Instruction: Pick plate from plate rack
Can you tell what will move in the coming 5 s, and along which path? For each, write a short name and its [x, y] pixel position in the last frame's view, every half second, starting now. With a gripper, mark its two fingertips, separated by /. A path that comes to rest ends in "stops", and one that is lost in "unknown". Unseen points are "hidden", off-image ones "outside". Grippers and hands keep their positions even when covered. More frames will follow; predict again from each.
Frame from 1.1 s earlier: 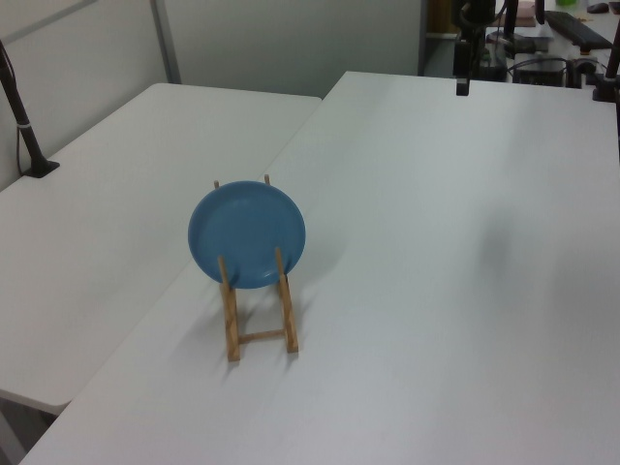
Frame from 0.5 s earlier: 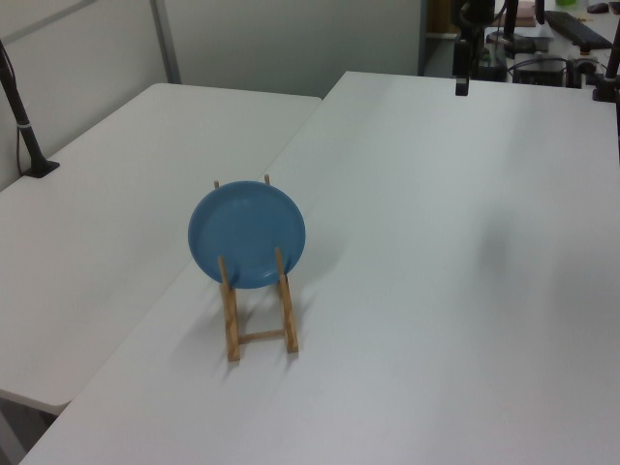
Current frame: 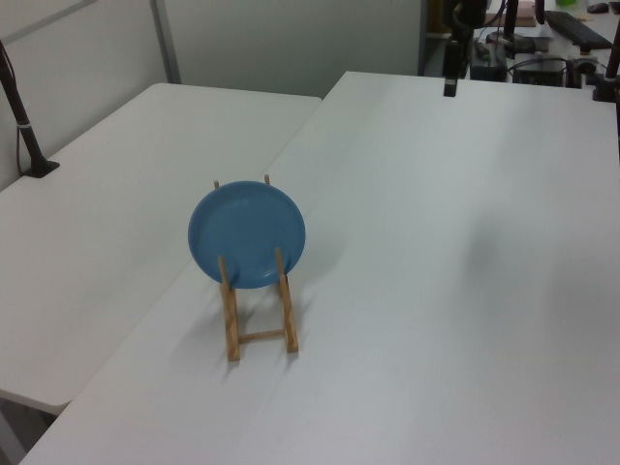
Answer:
gripper: [456, 78]/[447, 97] [401, 90]/[385, 112] [357, 125]/[337, 155] [334, 157]/[308, 192] [319, 177]/[290, 211] [301, 191]/[281, 214] [294, 193]/[281, 209] [291, 192]/[277, 209] [286, 193]/[280, 200] [286, 192]/[285, 194] [293, 190]/[291, 192]

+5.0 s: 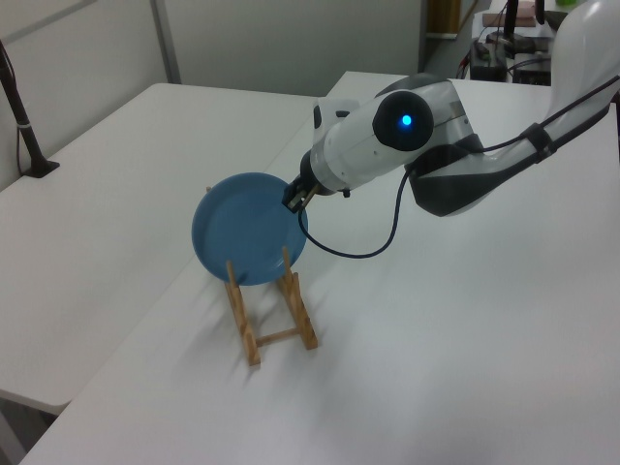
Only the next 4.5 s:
blue plate: [250, 229] [249, 211] [258, 188] [273, 162] [331, 162] [416, 180] [479, 218] [471, 242] stops
gripper: [293, 189]/[291, 192] [295, 171]/[293, 173] [296, 143]/[294, 145] [313, 133]/[312, 135] [351, 115]/[349, 116] [412, 141]/[412, 142] [452, 193]/[453, 193] [438, 218]/[440, 219] [426, 196]/[442, 206] [436, 115]/[430, 137]

